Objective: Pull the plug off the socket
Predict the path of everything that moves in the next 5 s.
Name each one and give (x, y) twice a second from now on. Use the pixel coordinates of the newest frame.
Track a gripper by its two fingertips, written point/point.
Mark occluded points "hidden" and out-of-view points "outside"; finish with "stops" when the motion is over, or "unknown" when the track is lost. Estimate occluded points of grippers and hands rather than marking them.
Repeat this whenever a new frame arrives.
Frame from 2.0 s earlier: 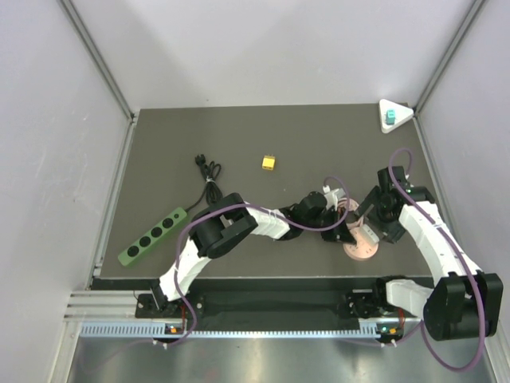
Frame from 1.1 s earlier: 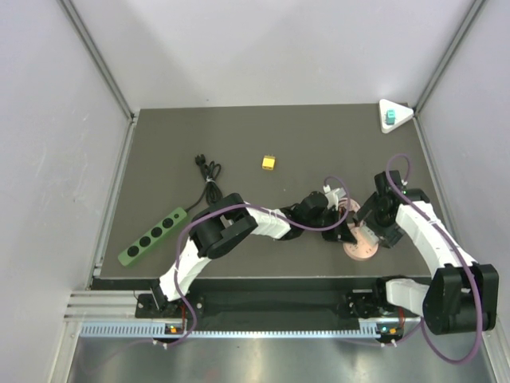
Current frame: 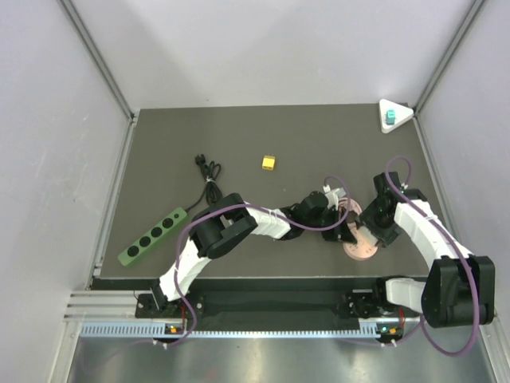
white square plug: (370, 235) (371, 233) (375, 233) (375, 236) (376, 228) (382, 217) (389, 213) hidden hidden hidden hidden
robot's left gripper: (356, 241)/(356, 241) (356, 240)/(356, 240) (361, 237)/(361, 237) (363, 241)/(363, 241) (365, 241)/(365, 241) (364, 240)/(364, 240) (350, 226)/(353, 227) (284, 204)/(288, 204) (248, 201)/(254, 201) (244, 204)/(250, 204) (243, 206)/(249, 207)
robot's right gripper: (362, 230)/(377, 243) (362, 228)/(378, 242) (367, 228)/(382, 243) (365, 232)/(379, 246) (366, 232)/(380, 247) (372, 214)/(386, 230) (375, 197)/(392, 210) (307, 176)/(325, 178) (275, 153)/(292, 154) (274, 154)/(291, 155) (273, 157)/(291, 158)

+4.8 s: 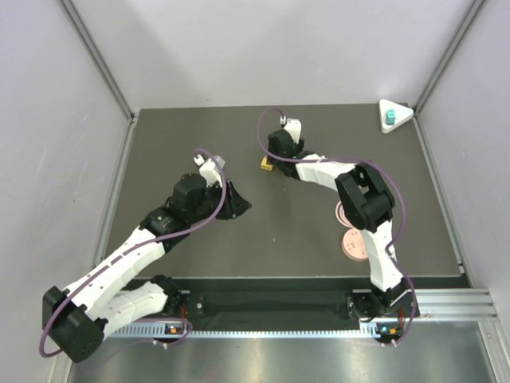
pink round socket: (359, 244) (359, 244) (359, 244) (375, 246) (396, 242) (409, 239) stops
white triangular socket: (394, 116) (394, 116) (394, 116) (394, 116) (394, 116) (394, 116) (394, 116) (394, 116) (393, 116) (385, 121) (371, 142)
teal plug: (390, 117) (390, 117) (390, 117) (390, 117) (390, 117) (390, 117) (390, 117) (390, 117) (390, 117) (384, 122) (371, 143)
robot's left gripper: (244, 205)/(250, 205) (242, 209)/(248, 209) (243, 218)/(249, 217) (251, 224)/(256, 223) (253, 222)/(258, 222) (255, 220)/(260, 219) (258, 208)/(264, 207) (266, 205)/(272, 204) (270, 201)/(276, 199) (271, 203)/(276, 201) (284, 198)/(290, 196)
robot's right gripper: (274, 157)/(291, 158) (276, 162)/(301, 162) (319, 207)/(340, 209) (343, 229)/(357, 236) (384, 230)/(394, 242) (378, 197)/(399, 214) (392, 136)/(404, 157) (405, 117)/(410, 137) (397, 108)/(401, 122) (395, 113)/(396, 120) (380, 137)/(382, 144)

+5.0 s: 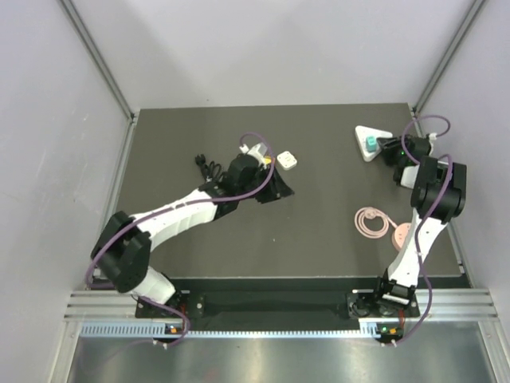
white triangular socket: (371, 142) (363, 176) (365, 179) (366, 176) (367, 175) (368, 174) (368, 174) (368, 173) (366, 172) stops
teal plug: (371, 144) (358, 180) (355, 183) (355, 183) (355, 181) (356, 180) (356, 180) (357, 180) (355, 178) (354, 175) (352, 174)
robot's left gripper: (286, 195)/(293, 193) (339, 172)/(352, 171) (342, 177)/(353, 174) (346, 181)/(357, 178) (352, 180)/(358, 178) (352, 178)/(358, 177) (353, 180)/(359, 178) (354, 179)/(359, 176) (352, 177)/(358, 174) (350, 175)/(356, 172) (349, 173)/(354, 171)
robot's right gripper: (379, 140)/(381, 147) (368, 173)/(371, 179) (369, 175)/(372, 180) (369, 174)/(373, 179) (370, 174)/(374, 179) (371, 172)/(374, 177) (365, 174)/(370, 181) (366, 174)/(369, 179) (365, 172)/(369, 177) stops

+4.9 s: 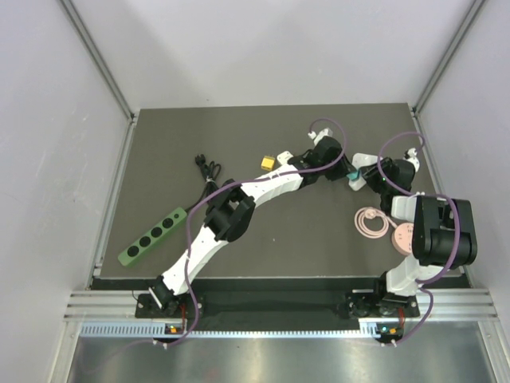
white triangular socket: (363, 170) (363, 169) (361, 168) (357, 166) (359, 167) (365, 168) (367, 170) (366, 170) (365, 170) (364, 162) (371, 137)
teal plug: (352, 174) (351, 173) (349, 172) (345, 169) (344, 165) (333, 138) (293, 166) (271, 175) (265, 183) stops
robot's left gripper: (349, 173)/(355, 171) (348, 172)/(353, 170) (345, 169)/(351, 166) (341, 167)/(346, 163) (339, 164)/(344, 160) (333, 136)/(338, 132) (288, 166)/(295, 165) (268, 171)/(277, 171) (258, 171)/(273, 171) (252, 214)/(265, 214) (241, 222)/(253, 224)
robot's right gripper: (363, 169)/(368, 174) (362, 169)/(367, 174) (361, 167)/(365, 172) (357, 165)/(361, 169) (357, 163)/(362, 168) (369, 167)/(373, 172) (369, 168)/(373, 173) (367, 169)/(372, 173) (365, 169)/(369, 173) (361, 169)/(366, 173) (370, 132)/(374, 136)

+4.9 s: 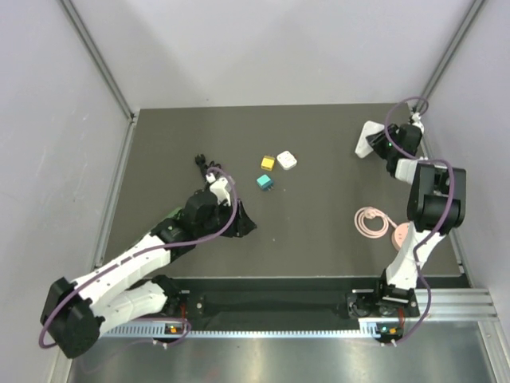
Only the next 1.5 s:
white triangular socket: (370, 139) (374, 132) (377, 129) (378, 129)
robot's left gripper: (245, 225)/(256, 226) (237, 225)/(248, 228) (238, 226)/(250, 228) (243, 238)/(254, 237)
robot's right gripper: (369, 138)/(373, 143) (370, 124)/(379, 134) (384, 131)/(404, 146) (351, 138)/(377, 149)

